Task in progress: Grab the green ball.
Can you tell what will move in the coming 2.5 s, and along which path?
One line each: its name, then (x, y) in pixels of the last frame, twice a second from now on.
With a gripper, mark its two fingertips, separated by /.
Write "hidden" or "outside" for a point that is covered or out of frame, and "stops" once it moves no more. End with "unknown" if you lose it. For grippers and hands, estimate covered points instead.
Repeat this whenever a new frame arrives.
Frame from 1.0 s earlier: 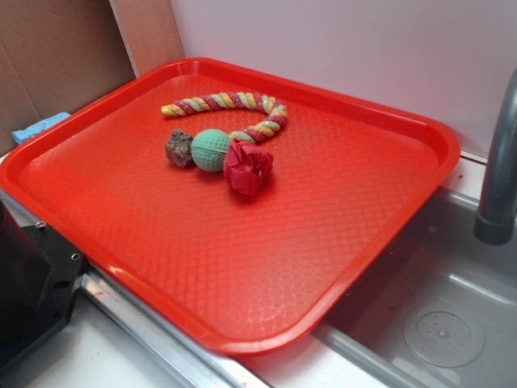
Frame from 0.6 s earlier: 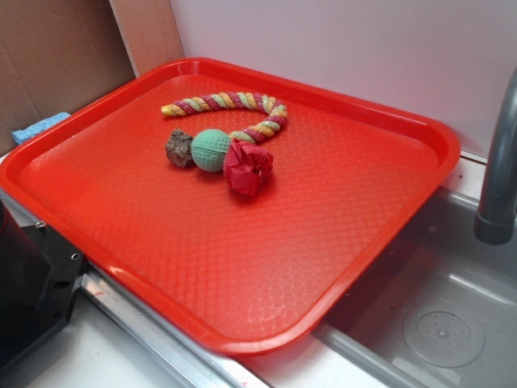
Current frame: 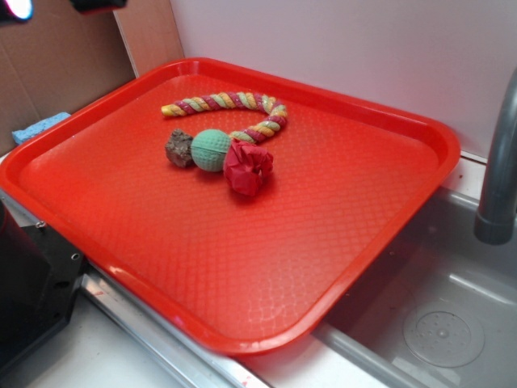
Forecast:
green ball: (212, 150) (212, 150) (212, 150) (205, 142) (193, 128) (184, 117)
robot's right gripper: (23, 18)/(99, 6) (102, 74)/(175, 49) (158, 127)/(217, 100) (187, 168)/(241, 145) (201, 171)/(235, 158) (169, 121)/(200, 111)

